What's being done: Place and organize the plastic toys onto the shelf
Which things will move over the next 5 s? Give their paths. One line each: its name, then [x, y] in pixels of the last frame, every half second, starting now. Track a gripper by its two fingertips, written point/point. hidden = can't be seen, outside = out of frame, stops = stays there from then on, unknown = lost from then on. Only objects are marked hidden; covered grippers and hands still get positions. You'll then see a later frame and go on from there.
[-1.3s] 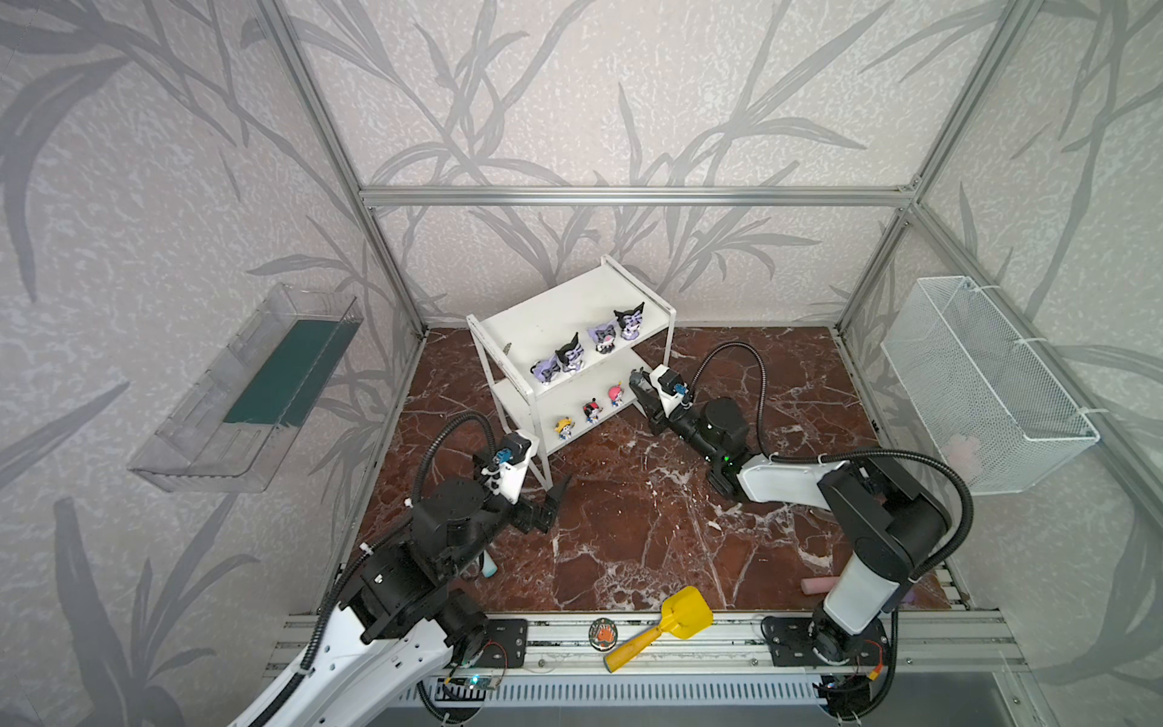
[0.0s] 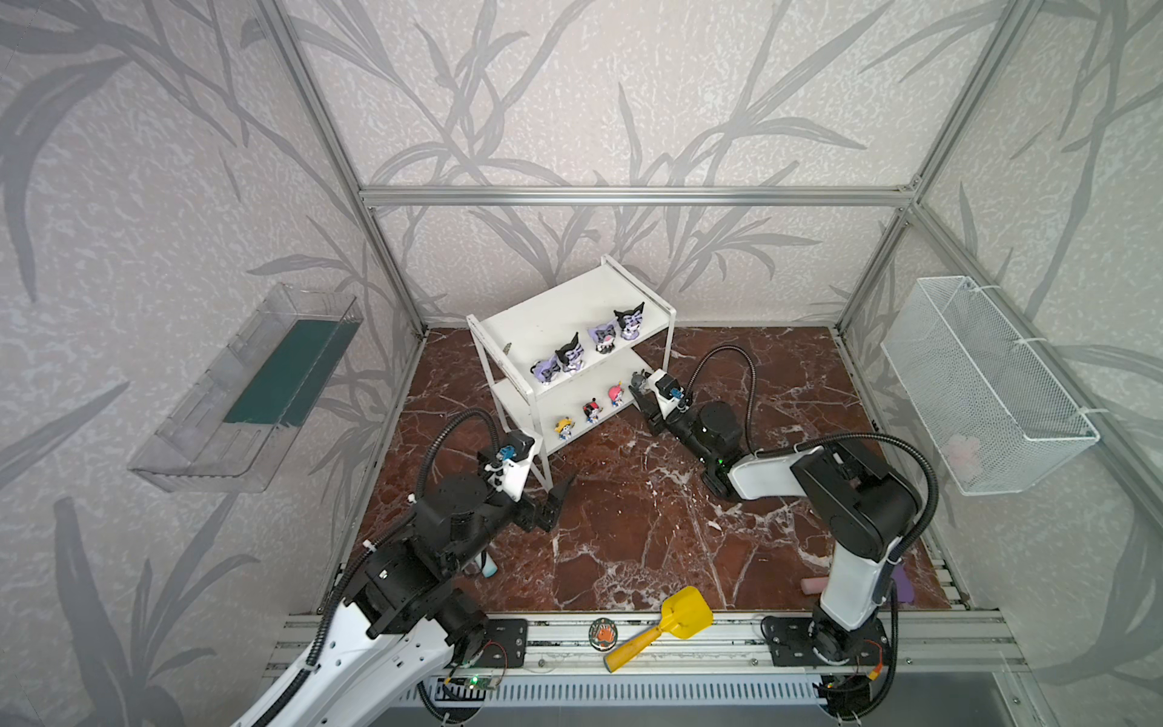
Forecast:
robot's left gripper: [529, 443]/[574, 475] [525, 443]/[571, 473] [466, 441]/[523, 446] [419, 455]/[477, 442] [408, 467]/[455, 448] [432, 433]/[476, 421] [444, 422]/[488, 412] [451, 420]/[495, 411] [457, 435]/[501, 428] stops
robot's right gripper: [631, 385]/[645, 374] [639, 390]/[657, 375] [666, 419]/[698, 396] [718, 435]/[761, 423] [760, 437]/[806, 434] [760, 425]/[806, 423] [742, 433]/[784, 426] stops

